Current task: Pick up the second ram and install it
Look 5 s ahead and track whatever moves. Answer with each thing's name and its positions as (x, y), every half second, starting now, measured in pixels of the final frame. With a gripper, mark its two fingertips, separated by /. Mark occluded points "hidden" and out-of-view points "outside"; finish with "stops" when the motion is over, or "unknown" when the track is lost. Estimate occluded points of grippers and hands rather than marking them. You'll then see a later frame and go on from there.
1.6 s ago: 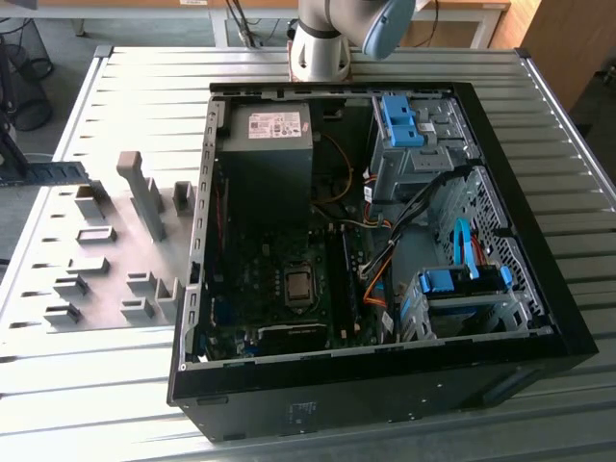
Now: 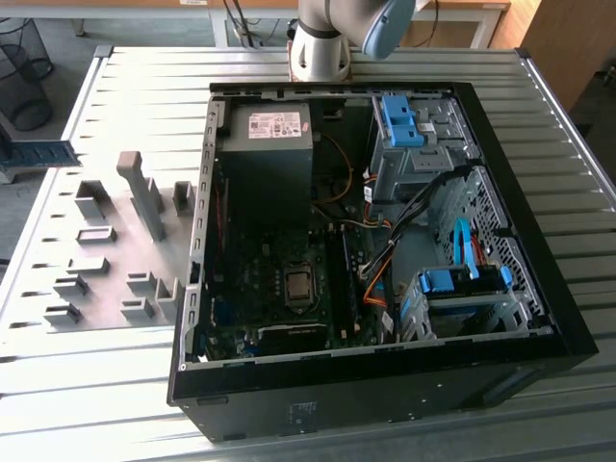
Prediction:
blue RAM stick: (9, 154) (4, 147) (0, 141) (1, 141) (2, 141) (4, 141) (7, 141) (10, 141) (12, 141) stops
black robot gripper: (8, 156)/(11, 150) (3, 148)/(5, 143) (0, 142)/(1, 137) (0, 142)/(2, 137) (1, 142)/(4, 137) (3, 142)/(6, 137) (6, 142)/(9, 137) (9, 142)/(12, 137) (11, 142)/(14, 137) stops

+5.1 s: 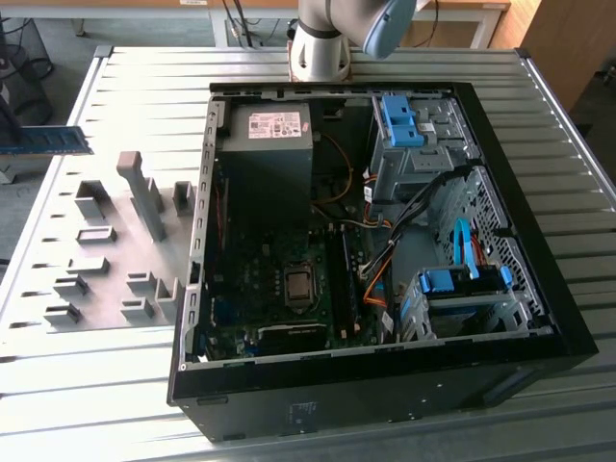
blue RAM stick: (16, 141) (18, 141) (20, 141) (22, 141) (24, 141) (27, 140) (31, 140) (35, 140) (38, 140) stops
black robot gripper: (15, 142)/(18, 137) (18, 142)/(20, 137) (20, 142)/(23, 137) (22, 142)/(25, 137) (24, 142)/(27, 137) (27, 142)/(30, 136) (31, 142)/(34, 136) (35, 142)/(37, 136) (38, 142)/(40, 136) stops

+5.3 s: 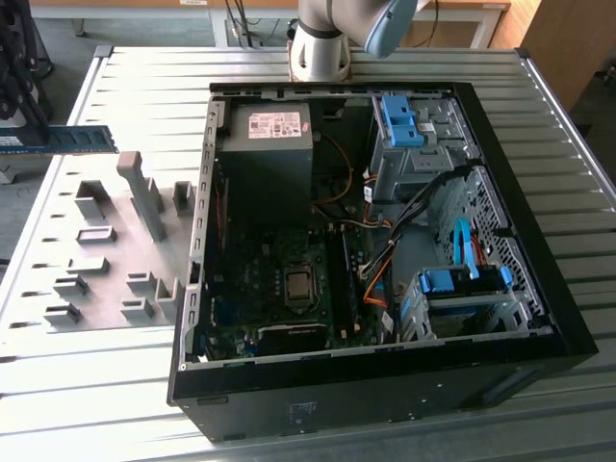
blue RAM stick: (43, 140) (45, 140) (46, 140) (48, 140) (49, 140) (50, 140) (51, 140) stops
black robot gripper: (43, 142)/(45, 136) (45, 142)/(47, 136) (46, 142)/(48, 136) (48, 142)/(50, 136) (49, 142)/(51, 136) (50, 142)/(52, 136) (51, 142)/(53, 136) (53, 142)/(54, 136) stops

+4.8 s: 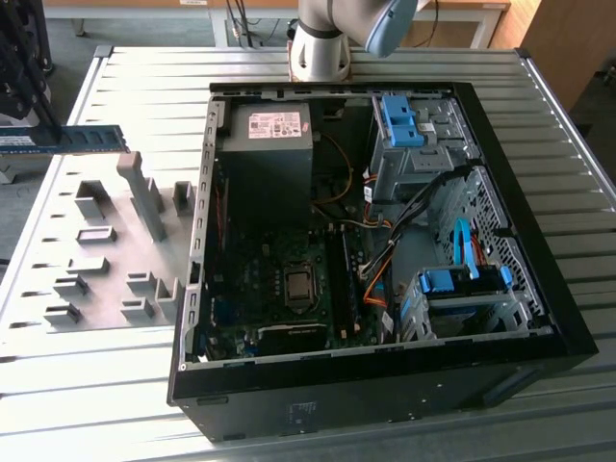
black robot gripper: (56, 142)/(58, 136) (57, 142)/(59, 136) (58, 142)/(60, 136) (60, 142)/(62, 136) (61, 142)/(63, 136) (62, 142)/(64, 136) (63, 142)/(65, 136) (64, 141)/(66, 136) stops

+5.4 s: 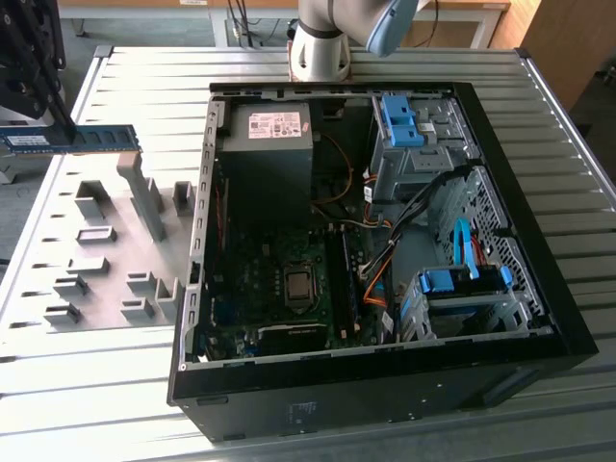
blue RAM stick: (68, 139) (70, 139) (71, 139) (72, 139) (75, 139) (77, 139) (79, 139) (82, 139) (85, 139) (88, 139) (90, 139)
black robot gripper: (69, 141)/(71, 135) (71, 141)/(73, 135) (72, 141)/(74, 135) (74, 141)/(76, 135) (77, 141)/(78, 135) (79, 141)/(81, 135) (81, 141)/(83, 135) (84, 141)/(86, 135) (87, 141)/(89, 135) (89, 141)/(91, 135) (92, 141)/(94, 135)

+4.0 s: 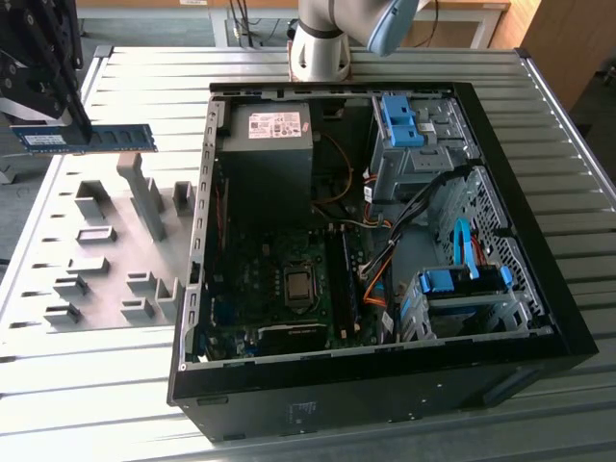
blue RAM stick: (85, 139) (88, 139) (90, 139) (93, 139) (98, 138) (101, 138) (104, 138) (107, 138) (108, 138) (111, 138) (114, 138)
black robot gripper: (87, 141)/(89, 135) (89, 141)/(91, 135) (92, 141)/(94, 135) (95, 141)/(97, 135) (100, 140)/(102, 134) (103, 140)/(105, 134) (106, 140)/(108, 134) (108, 140)/(110, 134) (110, 140)/(112, 134) (113, 140)/(115, 134) (115, 140)/(117, 134)

